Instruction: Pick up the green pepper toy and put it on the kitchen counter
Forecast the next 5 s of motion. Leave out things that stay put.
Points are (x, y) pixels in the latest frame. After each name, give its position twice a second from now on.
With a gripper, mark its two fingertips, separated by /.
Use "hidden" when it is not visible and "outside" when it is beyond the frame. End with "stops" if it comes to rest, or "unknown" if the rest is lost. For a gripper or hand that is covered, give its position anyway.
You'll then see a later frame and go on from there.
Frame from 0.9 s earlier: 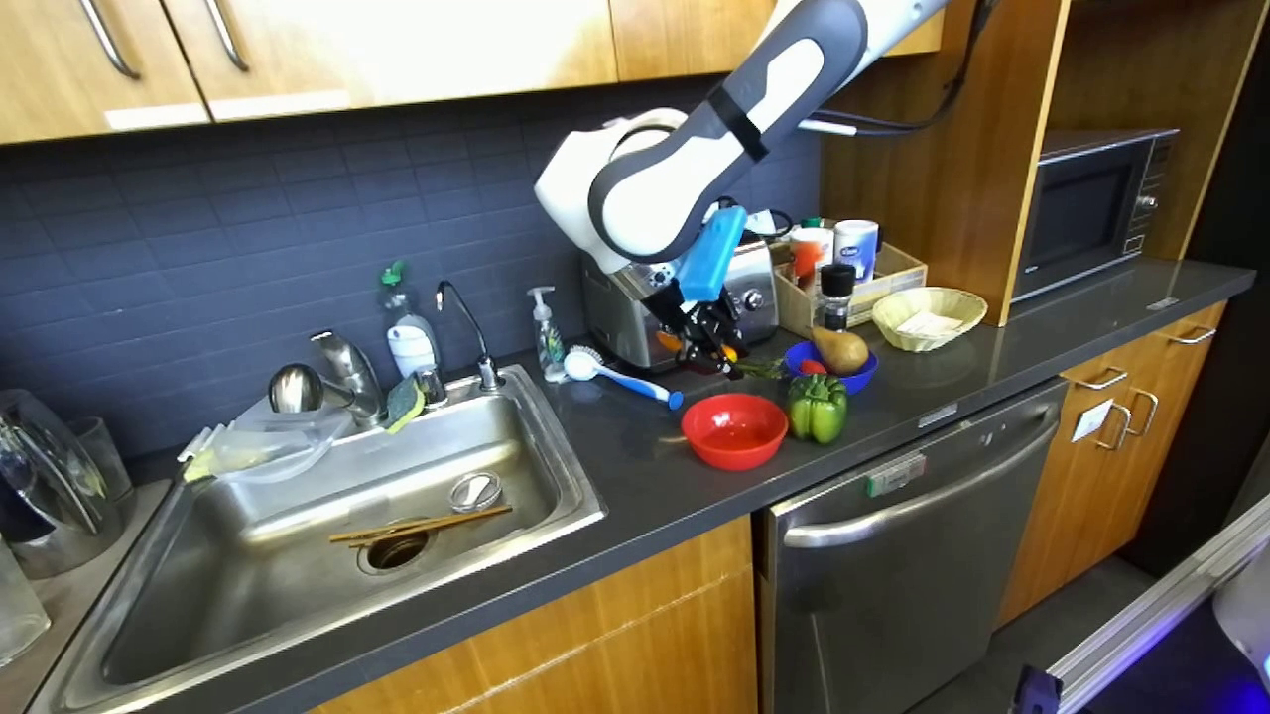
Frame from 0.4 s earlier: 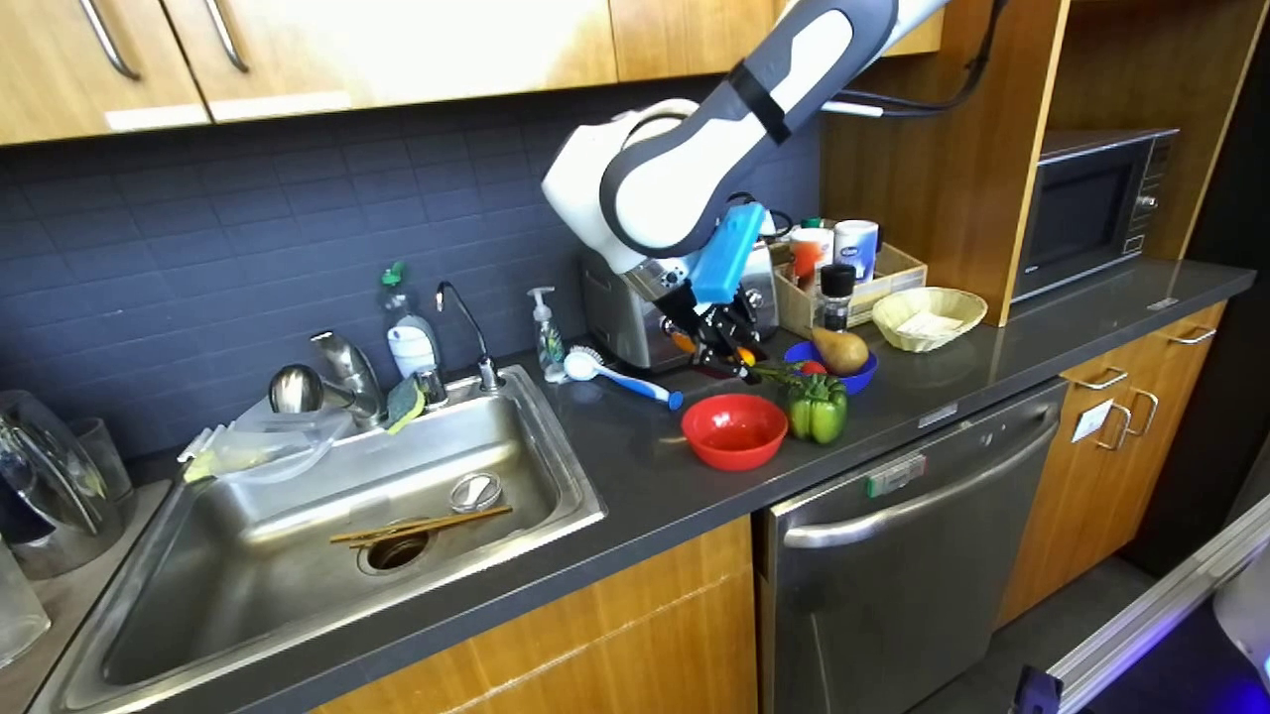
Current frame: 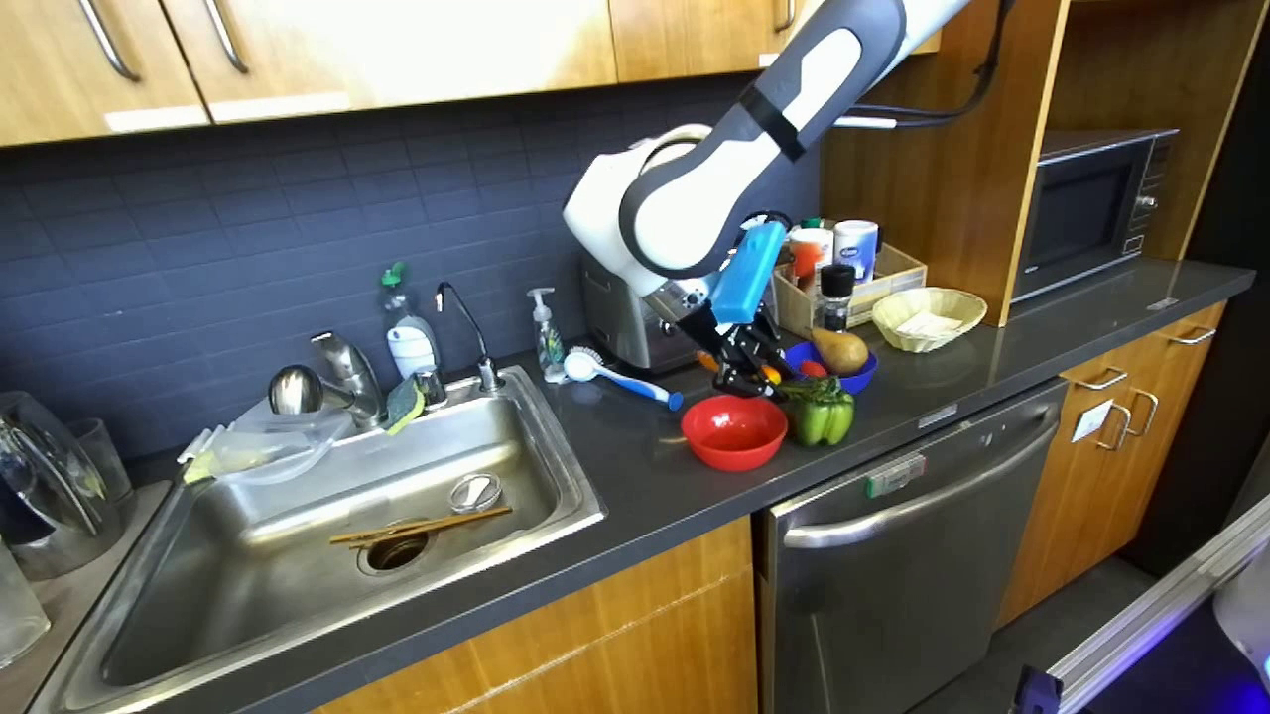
orange carrot toy: (750, 373) (758, 388) (751, 394) (744, 399) (743, 407) (749, 413) stops
gripper: (788, 377)/(781, 398) (797, 391)/(791, 413) (777, 393)/(771, 417) (777, 395)/(772, 418) (785, 411)/(780, 435) (788, 417)/(782, 445) (784, 400)/(774, 456) (779, 396)/(768, 455) (768, 360)/(754, 420) (793, 323)/(766, 373) (828, 299)/(791, 340)

